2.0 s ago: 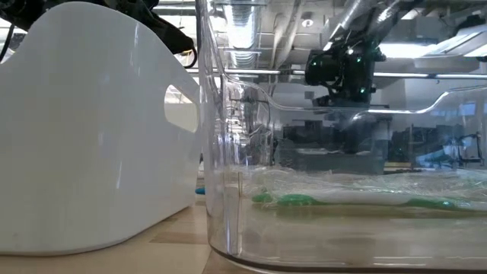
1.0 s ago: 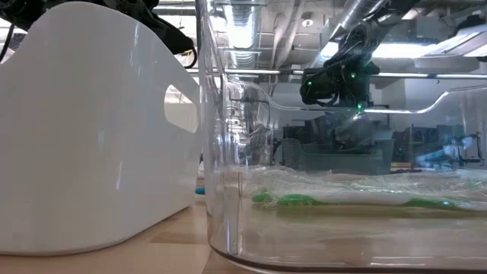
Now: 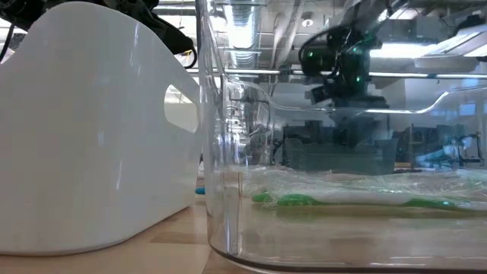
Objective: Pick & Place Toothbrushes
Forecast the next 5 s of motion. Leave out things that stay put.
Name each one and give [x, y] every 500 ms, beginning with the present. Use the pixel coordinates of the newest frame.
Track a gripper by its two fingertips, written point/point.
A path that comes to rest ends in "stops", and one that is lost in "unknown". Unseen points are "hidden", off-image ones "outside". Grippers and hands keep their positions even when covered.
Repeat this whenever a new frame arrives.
robot's left gripper: [193, 43]/[193, 43] [193, 42]/[193, 42] [193, 41]/[193, 41] [194, 42]/[194, 42] [209, 69]/[209, 69] [206, 98]/[206, 98] [203, 112]/[203, 112] [204, 115]/[200, 116] [213, 150]/[206, 155] [197, 158]/[191, 161] [193, 163]/[186, 167]
robot's right gripper: [351, 150]/[343, 148] [315, 97]/[314, 98] [281, 57]/[285, 63] outside/[264, 3] outside stops

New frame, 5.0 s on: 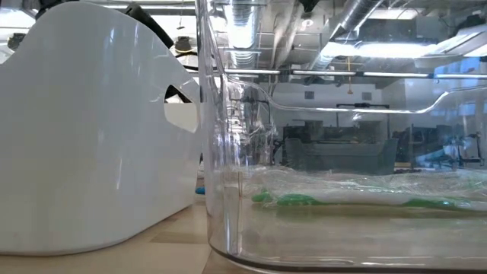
purple toothbrush in clear wrapper: [242, 174] [243, 173] [245, 172] [245, 151] [245, 131] [251, 115] [255, 107] stops
robot's left gripper: [193, 163]/[186, 167] [189, 178]/[183, 181] [185, 180]/[185, 181] [188, 167]/[187, 168] [185, 142]/[184, 142] [197, 123]/[196, 123] [200, 120]/[200, 120] stops
robot's right gripper: outside outside outside outside outside outside/[253, 2] [257, 46]/[250, 62] [254, 79]/[249, 91] [250, 80]/[245, 92] [252, 91]/[247, 99] [250, 93]/[245, 101]

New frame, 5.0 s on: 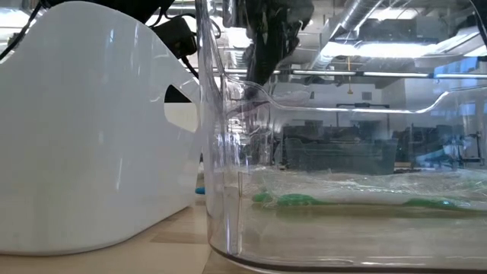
purple toothbrush in clear wrapper: [255, 107] [255, 107] [255, 107] [255, 107] [255, 107] [256, 104] [259, 97] [269, 64] [299, 74] [316, 93] [322, 108]
robot's left gripper: [202, 118]/[201, 118] [201, 119]/[201, 118] [201, 119]/[200, 118] [201, 119]/[200, 118] [200, 119]/[200, 119] [200, 119]/[200, 118] [200, 81]/[196, 76] [166, 21]/[159, 11] outside outside outside
robot's right gripper: [250, 93]/[245, 101] [249, 104]/[245, 110] [247, 103]/[243, 110] [251, 111]/[247, 117] [250, 113]/[246, 119] [249, 116]/[249, 117] [256, 118]/[255, 118] [259, 70]/[259, 70] [303, 73]/[304, 73] [313, 89]/[314, 90] [310, 118]/[311, 118]

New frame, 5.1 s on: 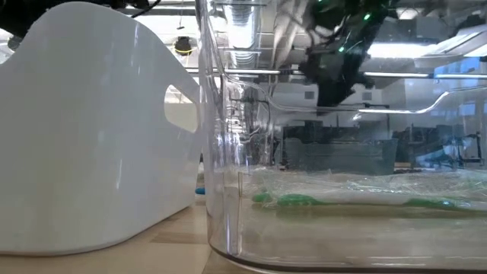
purple toothbrush in clear wrapper: [324, 111] [337, 111] [344, 139] [342, 145] [341, 146] [340, 149] [340, 152] hidden hidden hidden hidden
robot's left gripper: outside [191, 31]/[192, 29] [203, 36]/[202, 34] [203, 35]/[202, 33] [203, 35]/[202, 33] [203, 36]/[202, 34] [203, 36]/[202, 34] [202, 38]/[202, 36] stops
robot's right gripper: [318, 115]/[319, 115] [334, 111]/[334, 111] [341, 133]/[342, 133] [338, 147]/[339, 147] [337, 151]/[338, 151] [341, 167]/[342, 167] [339, 167]/[341, 166] [336, 167]/[342, 165] [332, 152]/[340, 148] [328, 133]/[333, 130] [310, 109]/[313, 108]

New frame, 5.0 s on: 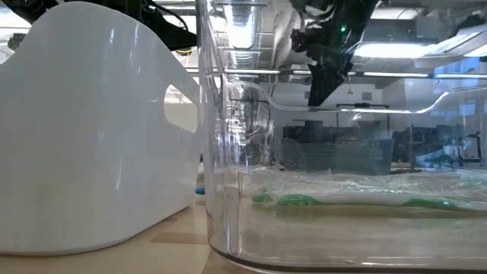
robot's left gripper: [202, 41]/[201, 39] [201, 30]/[200, 27] outside [181, 32]/[178, 26] [113, 108]/[112, 107] [81, 145]/[80, 144] [74, 168]/[73, 168] [76, 172]/[75, 172] [76, 172]/[76, 172] [75, 156]/[75, 156] [95, 137]/[95, 137]
robot's right gripper: [310, 109]/[313, 108] [285, 92]/[287, 92] [241, 49]/[243, 49] [235, 33]/[236, 36] [262, 13]/[263, 19] [262, 11]/[263, 18] [262, 16]/[263, 23] [262, 17]/[263, 23] [262, 21]/[263, 27] [263, 27]/[264, 33] [265, 35]/[265, 39]

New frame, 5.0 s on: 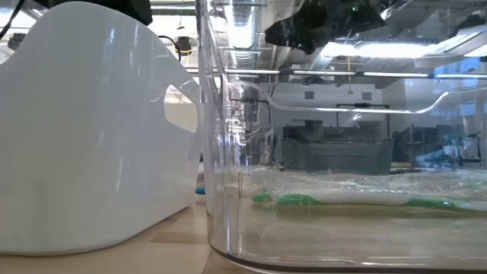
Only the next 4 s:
robot's left gripper: [95, 137]/[95, 137] [97, 136]/[97, 136] [98, 136]/[98, 136] [113, 131]/[113, 131] [141, 111]/[141, 111] [141, 114]/[141, 114] [148, 112]/[148, 112] [161, 98]/[161, 98] [162, 97]/[162, 97]
robot's right gripper: [265, 35]/[265, 39] [265, 32]/[265, 36] [267, 35]/[266, 40] [263, 28]/[260, 37] [213, 62]/[211, 68] [180, 79]/[179, 81] [188, 92]/[188, 91] [198, 100]/[196, 99] [201, 103]/[200, 102]

